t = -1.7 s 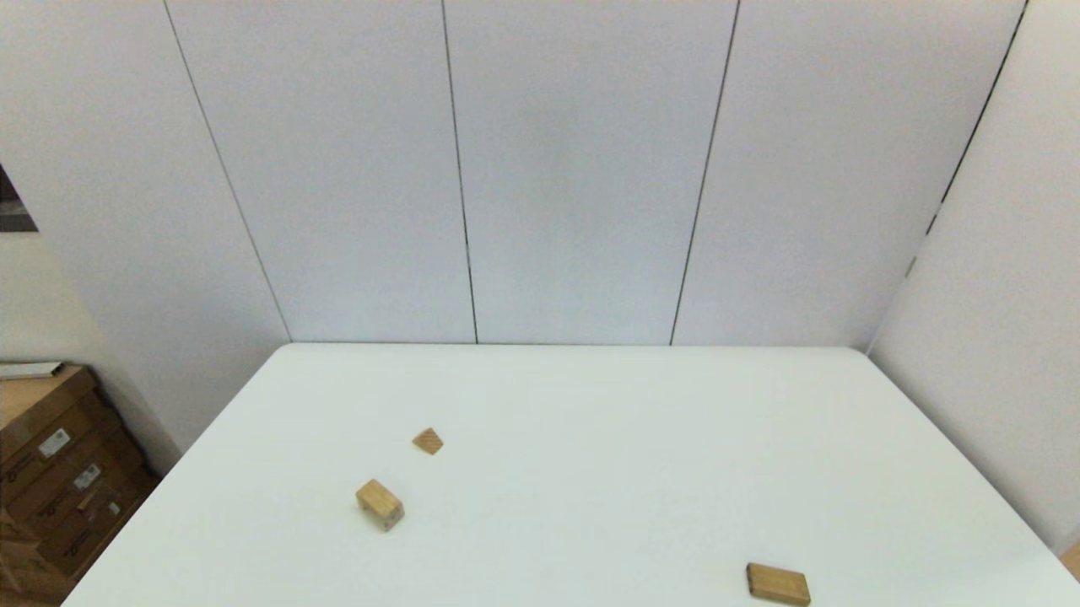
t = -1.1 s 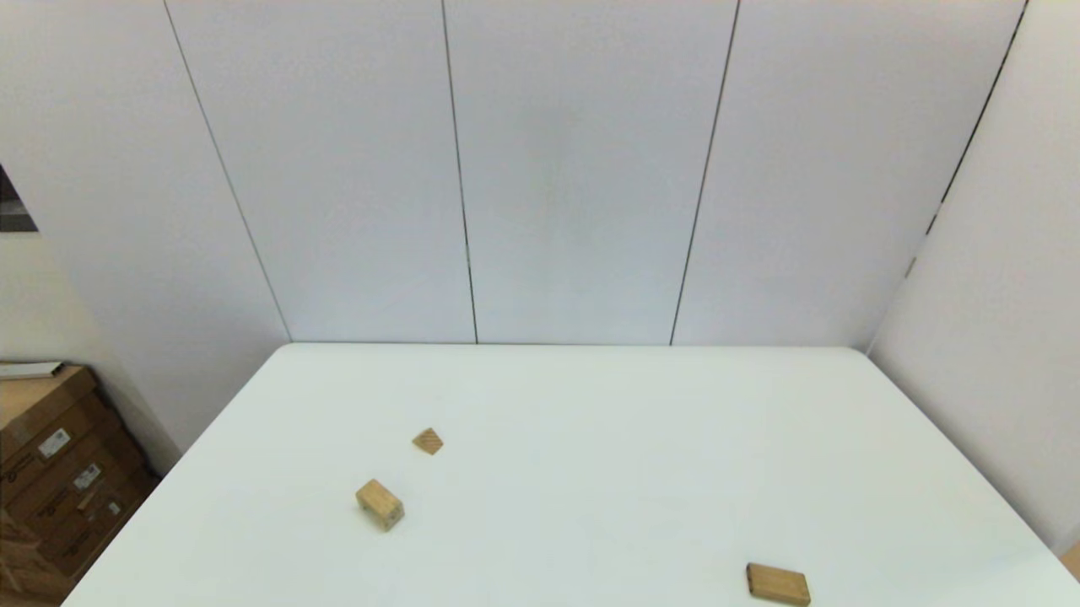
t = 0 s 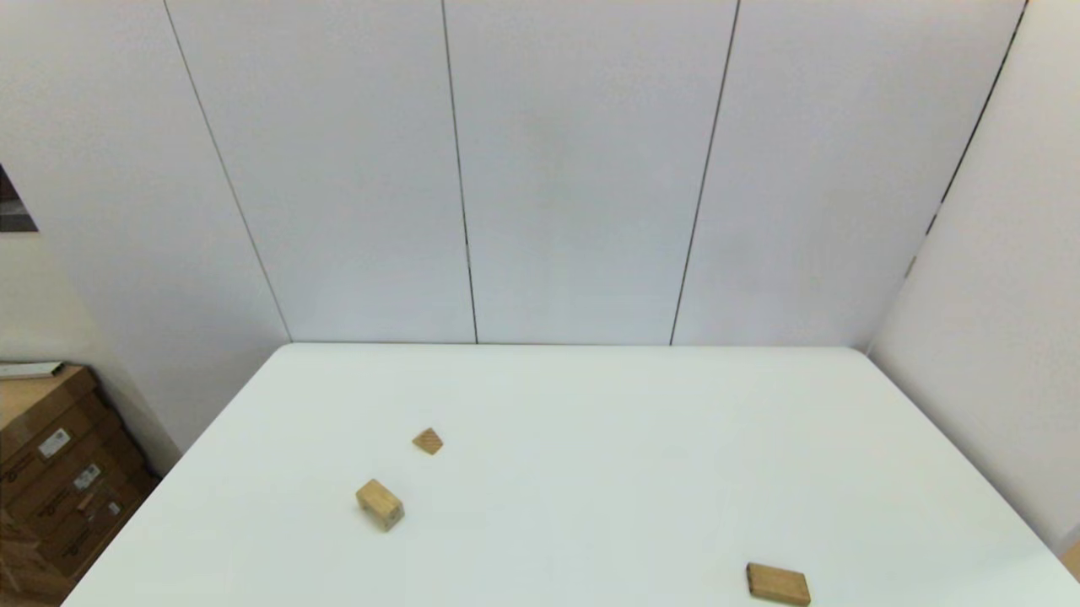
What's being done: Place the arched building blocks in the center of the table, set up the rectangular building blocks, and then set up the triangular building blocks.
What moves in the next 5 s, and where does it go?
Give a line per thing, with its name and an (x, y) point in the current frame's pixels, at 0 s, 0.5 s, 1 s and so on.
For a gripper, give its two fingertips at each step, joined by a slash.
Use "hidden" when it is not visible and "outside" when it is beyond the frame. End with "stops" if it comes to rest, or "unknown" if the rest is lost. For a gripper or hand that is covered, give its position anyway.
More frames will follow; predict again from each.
robot's left gripper: outside outside (43, 531)/(163, 522) (110, 531)/(222, 502) (216, 539)/(318, 489) (278, 529)/(365, 473) (307, 533)/(386, 482) (324, 539)/(395, 488) (338, 529)/(403, 478) stops

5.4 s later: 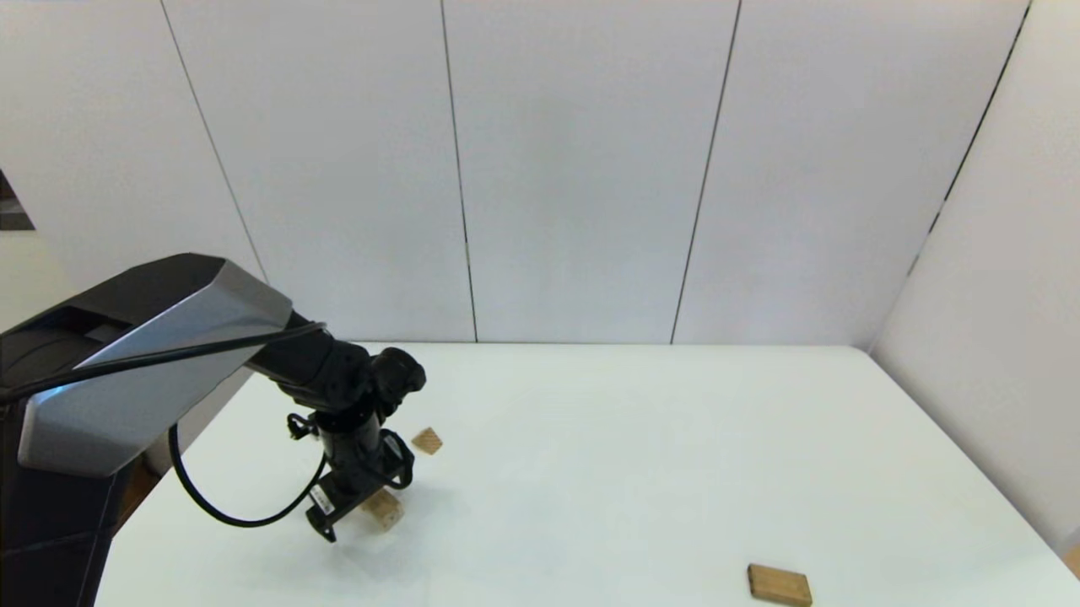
arched wooden block: (380, 504) (376, 508) (371, 513) (372, 506) (389, 493) (413, 487) (439, 508) (481, 521) (523, 533) (552, 541) (573, 556)
robot's left gripper: (335, 531)/(399, 483) (339, 529)/(395, 487) (361, 514)/(377, 502) (361, 512)/(377, 501) (376, 480)/(394, 470) (407, 483)/(426, 481) (439, 495)/(454, 507) (474, 507)/(484, 525) (518, 521)/(525, 540) (549, 527)/(554, 548) (572, 545)/(576, 565)

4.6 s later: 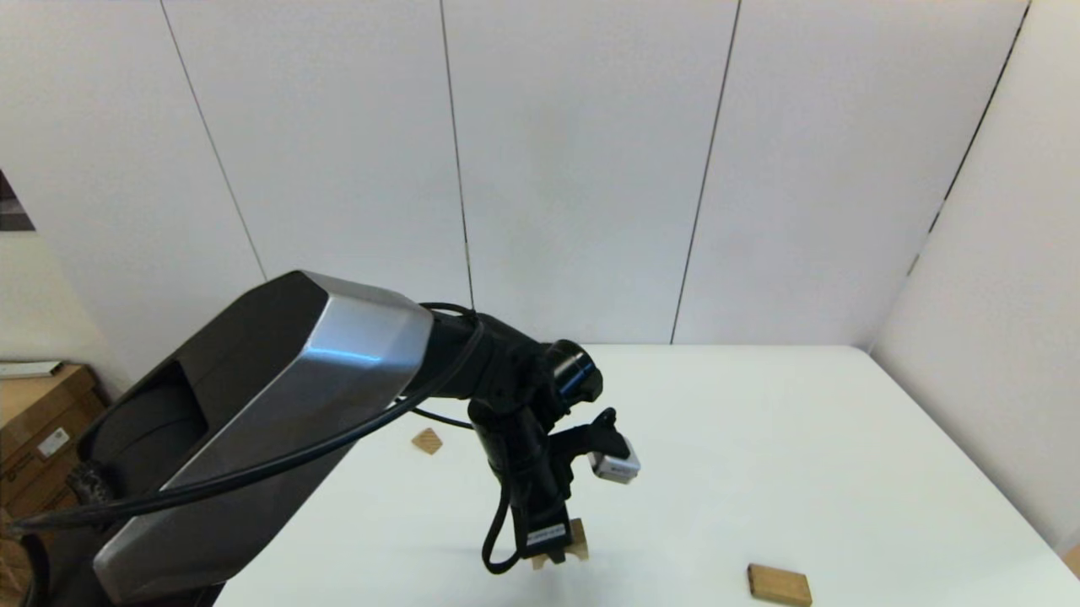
arched wooden block: (559, 543) (576, 559) (583, 564) (589, 554) (589, 545) (581, 537) stops
robot's left gripper: (555, 532)/(560, 552) (574, 548)/(578, 569) (580, 551)/(583, 572) (586, 541)/(588, 561) (590, 528)/(592, 548) (579, 521)/(580, 541) stops

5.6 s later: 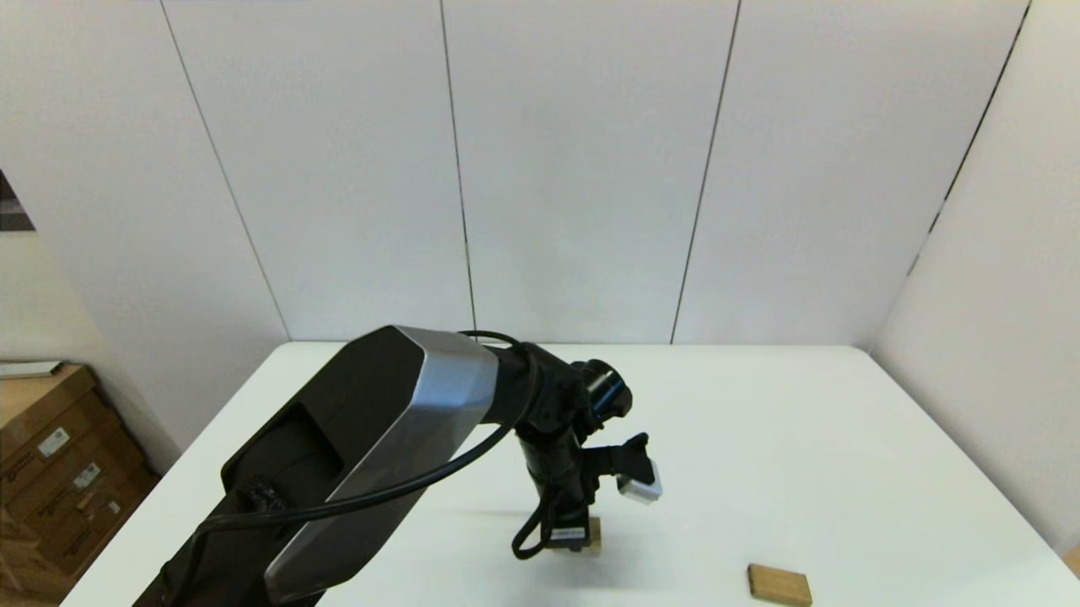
robot's left gripper: (574, 516)/(576, 542) (575, 500)/(579, 558) (560, 446)/(574, 515) (459, 345)/(487, 426) (143, 380)/(190, 494) outside outside outside outside outside outside

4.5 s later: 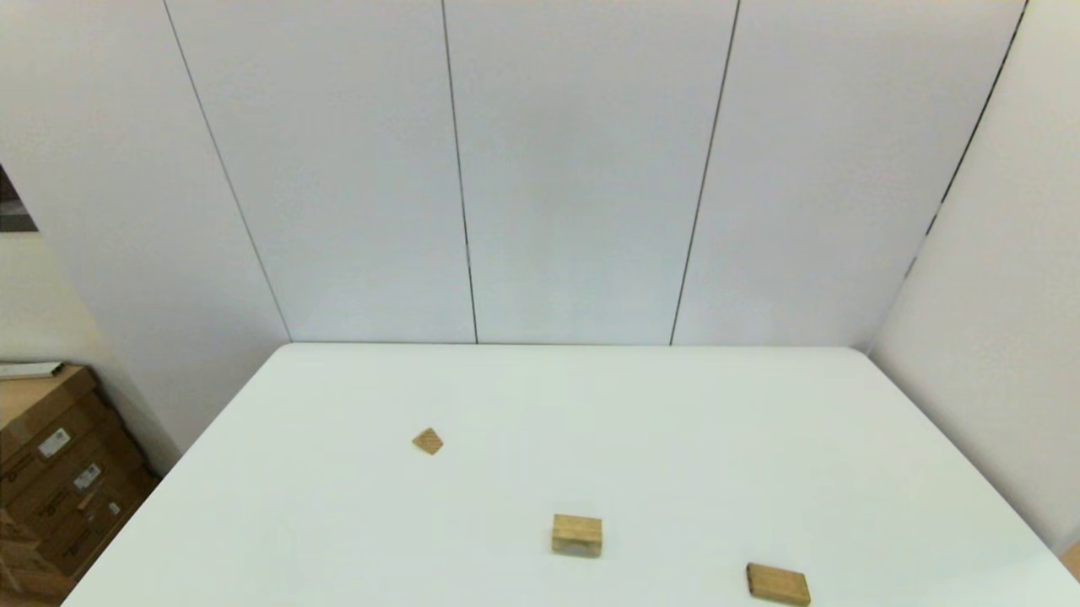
robot's right gripper: outside outside outside outside outside outside outside outside outside outside (1065, 558)/outside

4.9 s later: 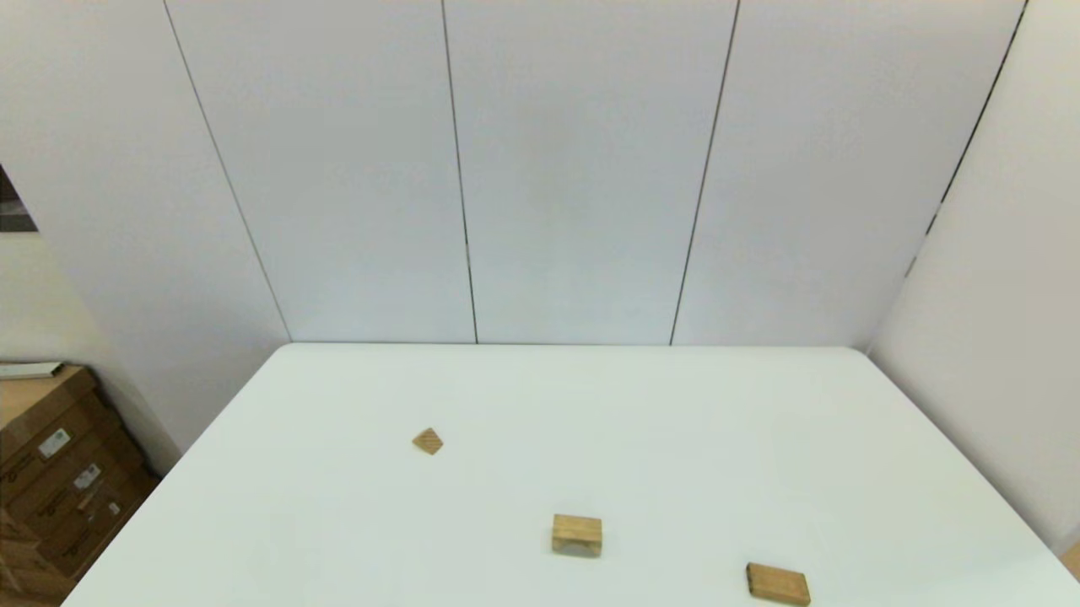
robot's right gripper: outside (914, 464)/(1000, 468) (820, 480)/(903, 498) (772, 508)/(845, 514) (738, 544)/(794, 526) (745, 555)/(788, 516) (752, 571)/(777, 513) (767, 593)/(780, 523) (777, 596)/(786, 523) (772, 564)/(801, 512) (774, 548)/(830, 529)

